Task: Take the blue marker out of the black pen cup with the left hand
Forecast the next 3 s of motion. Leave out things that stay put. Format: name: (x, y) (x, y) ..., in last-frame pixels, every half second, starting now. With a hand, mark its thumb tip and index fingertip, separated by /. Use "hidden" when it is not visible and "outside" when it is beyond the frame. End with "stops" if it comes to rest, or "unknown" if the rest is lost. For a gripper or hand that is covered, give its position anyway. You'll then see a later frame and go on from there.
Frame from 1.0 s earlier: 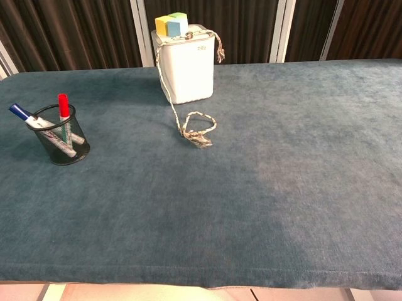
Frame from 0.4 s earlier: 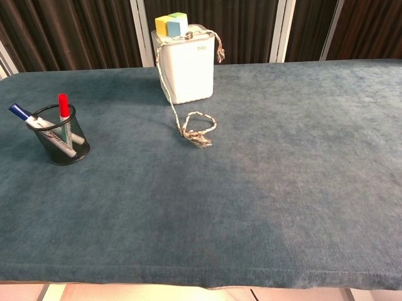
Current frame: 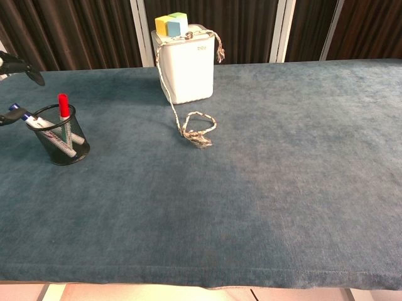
blue-capped marker: (43, 130) (43, 130) (44, 130) (32, 119) (21, 85) (114, 84) (151, 119)
black mesh pen cup: (59, 135) (59, 135) (59, 135) (39, 130) stops
red-capped marker: (66, 122) (66, 122) (66, 122) (40, 110) (43, 112) stops
black-capped marker: (57, 129) (57, 129) (57, 129) (35, 126) (35, 126) (35, 126) hidden
left robot hand: (25, 111)/(43, 85) (26, 122)/(36, 102) (21, 117)/(26, 107) (19, 110)/(6, 107) (0, 78)/(4, 63) (102, 73)/(92, 61) (149, 111)/(167, 65)

